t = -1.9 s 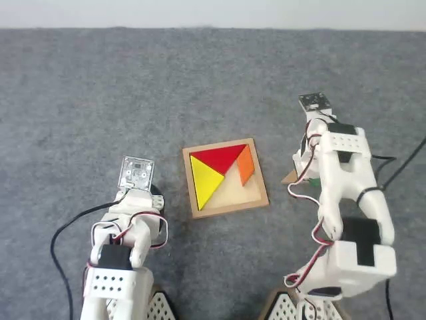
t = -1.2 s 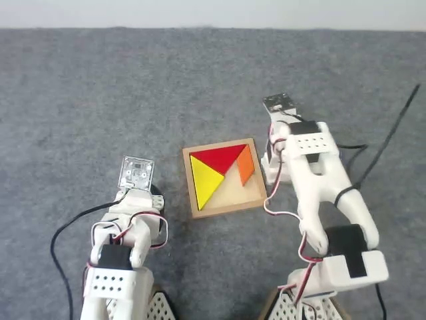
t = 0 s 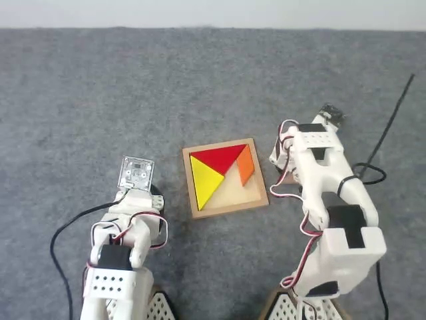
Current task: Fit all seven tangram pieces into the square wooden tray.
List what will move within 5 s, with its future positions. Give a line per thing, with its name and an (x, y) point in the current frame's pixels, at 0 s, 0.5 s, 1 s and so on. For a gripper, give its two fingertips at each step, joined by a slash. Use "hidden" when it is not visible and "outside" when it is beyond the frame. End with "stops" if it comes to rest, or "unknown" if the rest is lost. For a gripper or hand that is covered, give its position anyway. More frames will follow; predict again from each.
small tan triangle: (291, 179) (291, 179) (294, 179) (294, 177) hidden hidden (296, 171) (299, 171) (305, 170) stops
right gripper: (284, 167)/(301, 177) (288, 164)/(303, 178) (294, 165)/(308, 179) (289, 166)/(305, 176) (287, 163)/(304, 169) (288, 162)/(304, 173) (296, 162)/(310, 175) (298, 162)/(311, 176) (302, 165)/(319, 173) (303, 165)/(321, 171) (302, 163)/(320, 168)

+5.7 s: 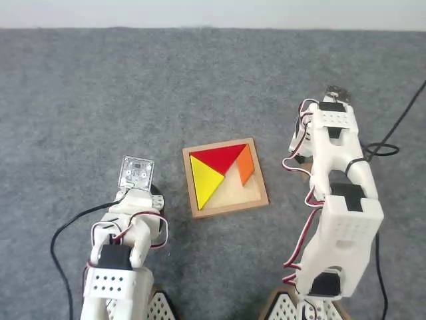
small tan triangle: (308, 169) (300, 169) (299, 169) (300, 168) (303, 167) (280, 169) (257, 171) (238, 172) (235, 173) stops
right gripper: (300, 161)/(319, 165) (292, 162)/(314, 165) (285, 166)/(309, 165) (286, 166)/(309, 165) (292, 165)/(310, 165) (269, 168)/(288, 166) (247, 170)/(265, 167) (229, 172)/(246, 168) (226, 171)/(245, 169) (228, 170)/(247, 167) (281, 167)/(299, 163)

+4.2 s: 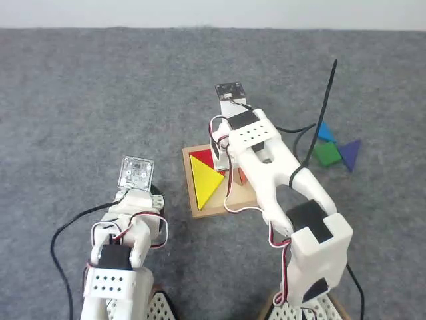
green square: (328, 155) (328, 155) hidden hidden hidden (323, 156) (321, 164) (320, 172) (313, 172) (259, 182) (229, 198)
right gripper: (226, 171)/(244, 169) (230, 169)/(248, 165) (315, 165)/(333, 162) (313, 159)/(331, 153) (311, 157)/(332, 151) (310, 155)/(332, 149) (308, 166)/(331, 156) (306, 176)/(329, 163) (298, 174)/(322, 162) (247, 185)/(269, 173) (220, 204)/(238, 189)

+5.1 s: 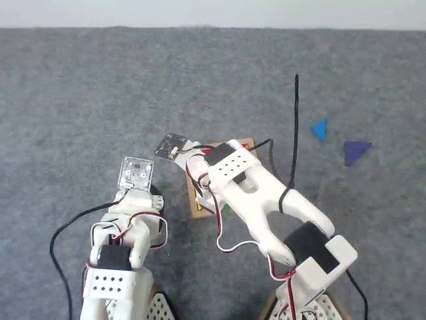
green square: (226, 201) (228, 197) (228, 193) stops
right gripper: (216, 207)/(234, 193) (218, 203)/(236, 188) (218, 200)/(237, 184) (219, 197)/(238, 181) (220, 196)/(239, 182) (221, 197)/(240, 183) (274, 180)/(294, 171) (328, 167)/(349, 165) (331, 156)/(353, 158) (335, 145)/(358, 152) (339, 140)/(360, 149)

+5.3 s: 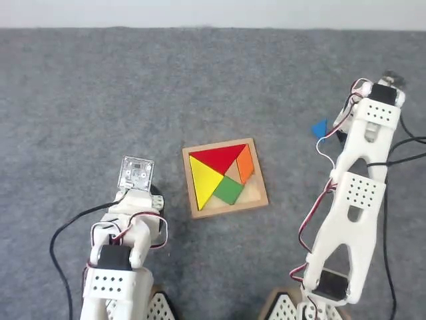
purple triangle: hidden hidden hidden hidden hidden (317, 163) (315, 161) (312, 162) (301, 167) (297, 169) (291, 176)
right gripper: (342, 142)/(360, 151) (322, 148)/(343, 161) (262, 175)/(285, 171) (289, 159)/(312, 157) (299, 162)/(322, 160) (304, 164)/(327, 164) (305, 160)/(326, 161) (302, 164)/(322, 162) (294, 171)/(311, 165) (290, 172)/(308, 165) (281, 179)/(300, 171)

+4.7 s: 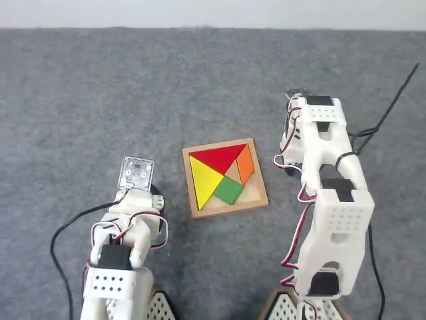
purple triangle: (297, 169) (287, 181) (280, 187) (259, 191) (247, 194) stops
right gripper: (290, 173)/(308, 165) (275, 184)/(294, 175) (268, 188)/(286, 177) (256, 198)/(263, 182) (249, 203)/(247, 184) (253, 202)/(244, 185) (255, 199)/(245, 184) (256, 190)/(259, 176) (256, 186)/(270, 172) (256, 193)/(272, 182) (261, 193)/(278, 184)

